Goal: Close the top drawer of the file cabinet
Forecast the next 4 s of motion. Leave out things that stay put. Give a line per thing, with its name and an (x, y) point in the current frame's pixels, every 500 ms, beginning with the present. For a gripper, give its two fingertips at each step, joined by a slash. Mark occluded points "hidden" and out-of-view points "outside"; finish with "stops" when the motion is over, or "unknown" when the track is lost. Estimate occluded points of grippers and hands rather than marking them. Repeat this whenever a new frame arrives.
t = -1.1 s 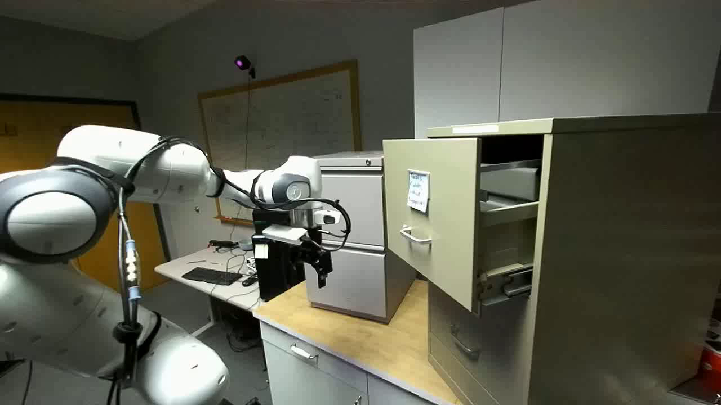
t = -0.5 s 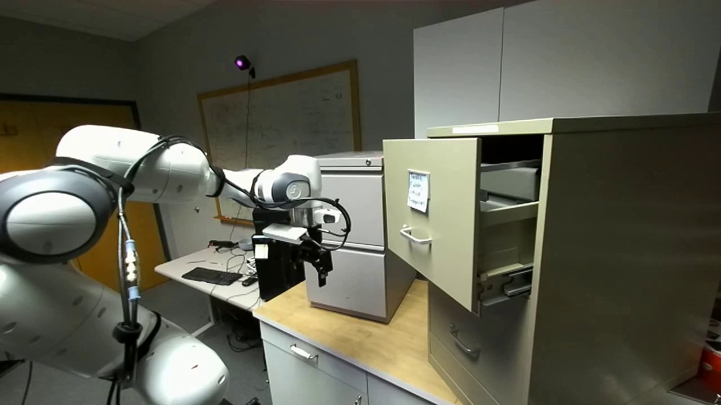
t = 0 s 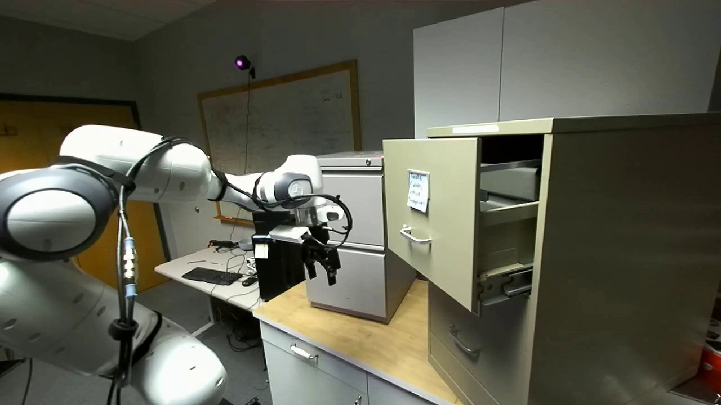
beige file cabinet drawer: (456, 219) (456, 219) (456, 219) (456, 219) (458, 219) (465, 217) (471, 213) (478, 210) (483, 207)
gripper: (331, 284)/(312, 278) (352, 271)/(346, 269) (372, 251)/(372, 251) (391, 220)/(391, 220) (394, 211)/(394, 211) (404, 210)/(404, 210) (421, 208)/(421, 208) (429, 207)/(429, 207) (439, 205)/(439, 205)

